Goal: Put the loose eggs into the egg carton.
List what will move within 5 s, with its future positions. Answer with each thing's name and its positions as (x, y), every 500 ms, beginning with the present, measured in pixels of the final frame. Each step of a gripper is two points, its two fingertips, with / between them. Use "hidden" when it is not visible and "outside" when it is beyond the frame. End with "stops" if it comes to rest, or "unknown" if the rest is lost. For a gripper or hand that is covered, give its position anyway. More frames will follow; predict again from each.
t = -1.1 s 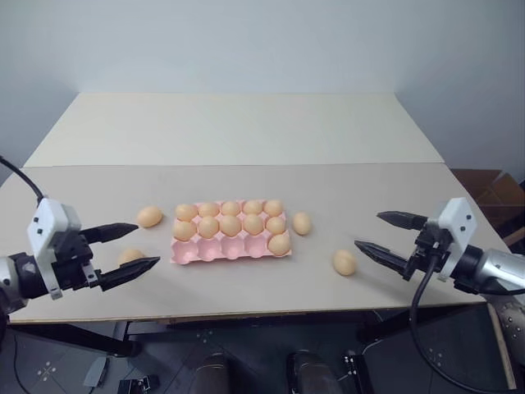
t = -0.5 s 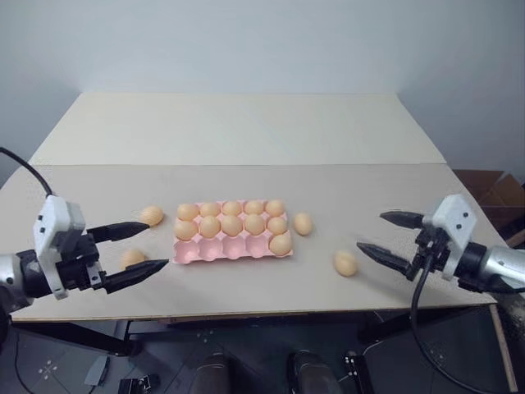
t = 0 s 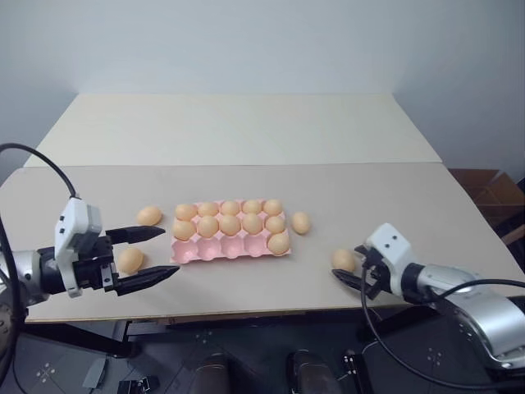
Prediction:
beige egg: (344, 261) (315, 222) (273, 232) (256, 243) (251, 245) (252, 245) (250, 245) (245, 245) hidden (250, 245) (249, 245)
beige egg: (302, 223) (295, 222) (297, 223) (299, 223) (298, 223) (299, 223) (285, 215) (252, 205) (224, 240) (225, 246) (224, 247)
left gripper: (166, 231)/(180, 267) (163, 231)/(180, 268) (151, 234)/(169, 267) (137, 235)/(156, 265) (132, 235)/(151, 266) (133, 233)/(153, 264) (131, 236)/(151, 267) (128, 236)/(149, 267) (123, 236)/(145, 267) (114, 243)/(137, 272) (101, 254)/(129, 275)
right gripper: (353, 250)/(331, 270) (322, 215)/(302, 232) (324, 213)/(301, 234) (360, 211)/(335, 236) (361, 219)/(338, 244) (313, 210)/(297, 234) (292, 210)/(281, 225) (261, 200)/(249, 218) (242, 224)/(230, 243) (298, 184)/(280, 222) (354, 210)/(338, 246)

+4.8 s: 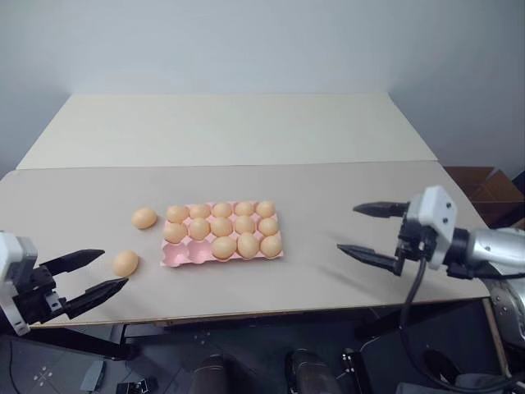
beige egg: (126, 263) (129, 261) (130, 260) (155, 255) (180, 250) (199, 246) (203, 244) (202, 245) stops
beige egg: (144, 218) (148, 217) (148, 217) (148, 217) (147, 217) (146, 218) (152, 215) (149, 216) (140, 207) (168, 235) (173, 248)
left gripper: (105, 251)/(129, 278) (94, 259)/(130, 269) (123, 255)/(150, 256) (125, 243)/(153, 250) (127, 230)/(155, 244) (112, 233)/(142, 253) (109, 216)/(142, 230) (131, 205)/(156, 215) (136, 197)/(154, 205) (169, 222)/(183, 234) (142, 206)/(166, 226)
right gripper: (352, 209)/(336, 245) (357, 213)/(340, 248) (349, 206)/(331, 242) (347, 204)/(328, 240) (346, 203)/(326, 237) (344, 203)/(324, 237) (345, 203)/(326, 237) (343, 202)/(324, 235) (346, 197)/(324, 230) stops

